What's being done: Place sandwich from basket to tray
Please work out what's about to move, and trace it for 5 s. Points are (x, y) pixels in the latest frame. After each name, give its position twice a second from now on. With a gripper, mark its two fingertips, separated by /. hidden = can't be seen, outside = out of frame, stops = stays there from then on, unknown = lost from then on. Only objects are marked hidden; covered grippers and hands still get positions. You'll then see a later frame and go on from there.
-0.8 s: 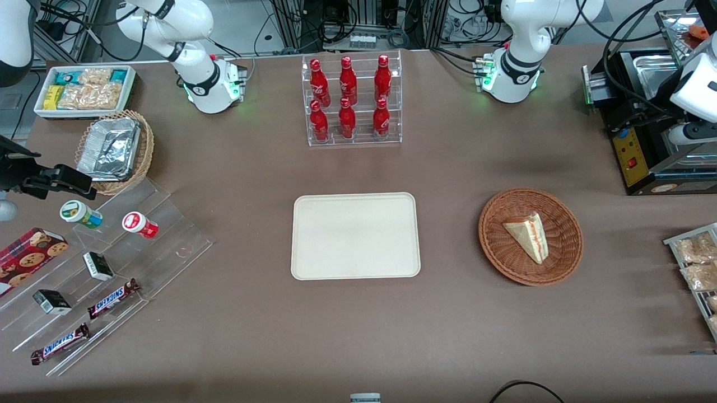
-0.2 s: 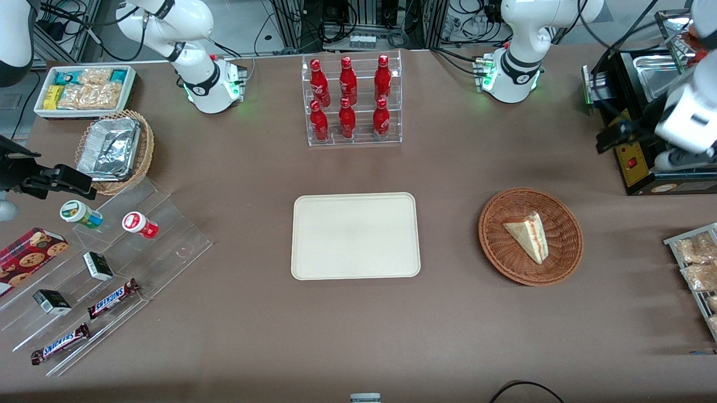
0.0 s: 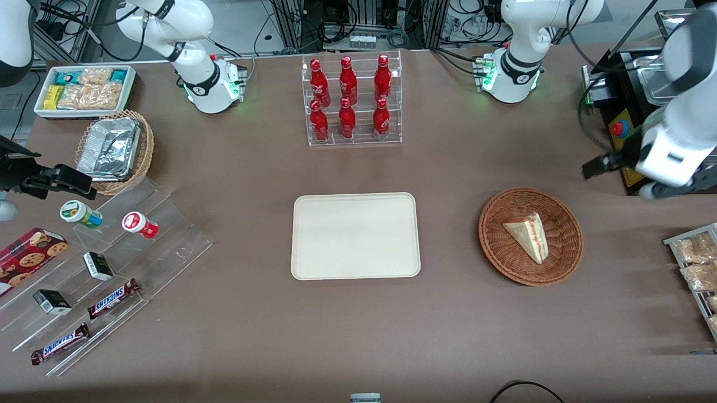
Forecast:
triangular sandwich: (529, 236) (529, 236) (529, 236) (528, 236) (495, 228) (462, 219) (418, 220) (370, 226) (363, 231) stops
gripper: (585, 177)/(624, 165) (544, 215)/(571, 198) (523, 226)/(547, 211) (522, 230)/(537, 220) (526, 217)/(533, 213) (475, 196)/(481, 194) (397, 193)/(403, 192) (368, 208)/(373, 208) (363, 214)/(369, 214) (365, 216)/(392, 211) (451, 171)/(492, 159)

